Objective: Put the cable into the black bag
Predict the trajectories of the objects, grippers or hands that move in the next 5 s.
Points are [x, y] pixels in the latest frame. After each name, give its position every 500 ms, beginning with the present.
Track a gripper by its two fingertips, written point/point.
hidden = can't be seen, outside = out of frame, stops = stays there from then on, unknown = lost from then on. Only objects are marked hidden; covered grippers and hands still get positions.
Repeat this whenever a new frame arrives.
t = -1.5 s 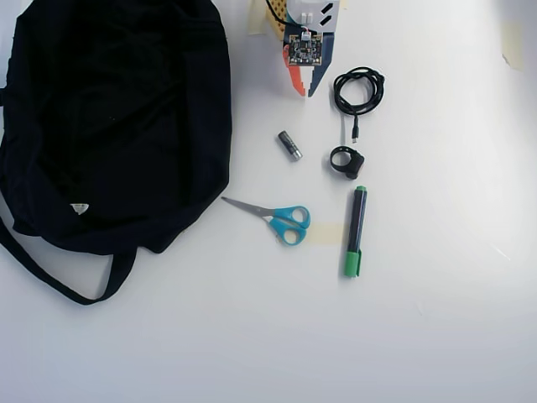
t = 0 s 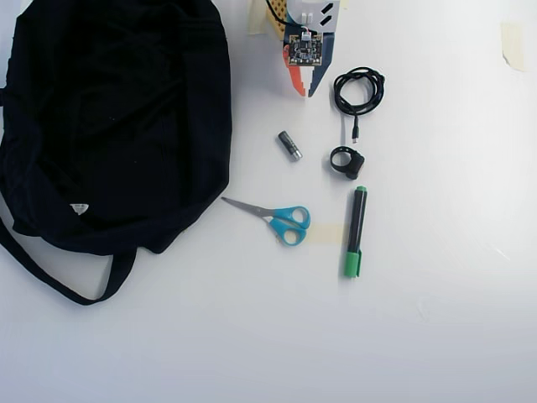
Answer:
gripper: [312, 96]/[312, 96] [313, 96]/[313, 96] [321, 127]/[321, 127] [333, 159]/[332, 159] [325, 225]/[325, 225] [324, 230]/[324, 230] [327, 167]/[327, 167] [341, 123]/[340, 123] [361, 98]/[361, 98] [381, 81]/[381, 81] [383, 86]/[383, 87]

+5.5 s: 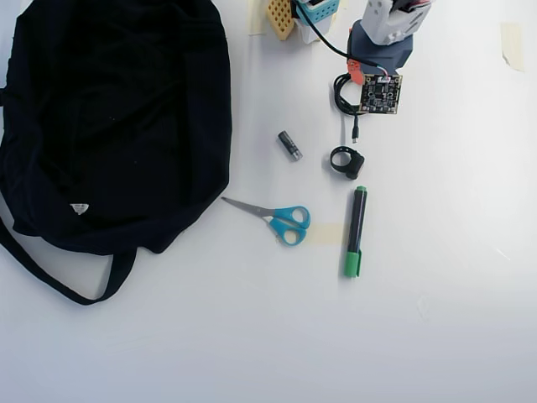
coiled black cable: [359, 95] [359, 95] [359, 95] [359, 95] [359, 95] [359, 95] [359, 95] [359, 95] [359, 95] [362, 96] [376, 99]
gripper: [375, 90]/[375, 90] [371, 85]/[370, 85] [371, 87]/[360, 100] [378, 88]/[357, 112] [385, 88]/[366, 112] [386, 91]/[367, 116] [381, 95]/[363, 119] [380, 96]/[364, 116] [377, 97]/[364, 113] [377, 100]/[364, 116] [376, 101]/[367, 111]

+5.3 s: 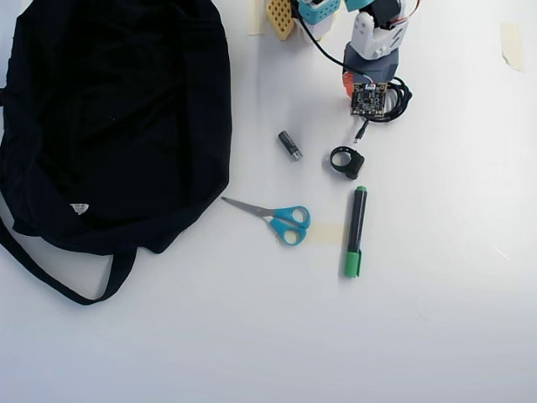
coiled black cable: [385, 102] [388, 100] [388, 100] [405, 99] [409, 103] [394, 111] [349, 127] [305, 132] [233, 107] [161, 81] [130, 72]
gripper: [375, 100]/[374, 101] [375, 99]/[374, 101] [378, 100]/[377, 102] [394, 99]/[393, 100] [410, 107]/[410, 107] [377, 127]/[376, 128] [327, 138]/[326, 139] [290, 146]/[288, 146] [234, 134]/[232, 134] [164, 93]/[163, 92] [105, 70]/[91, 57]

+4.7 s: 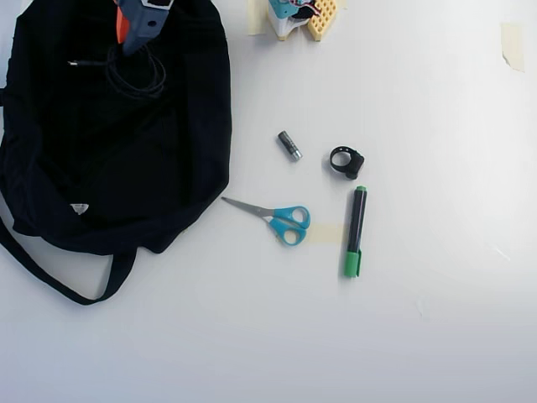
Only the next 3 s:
gripper: [120, 70]/[119, 69] [128, 80]/[109, 68] [296, 113]/[296, 113] [310, 104]/[310, 104] [310, 96]/[310, 97] stops

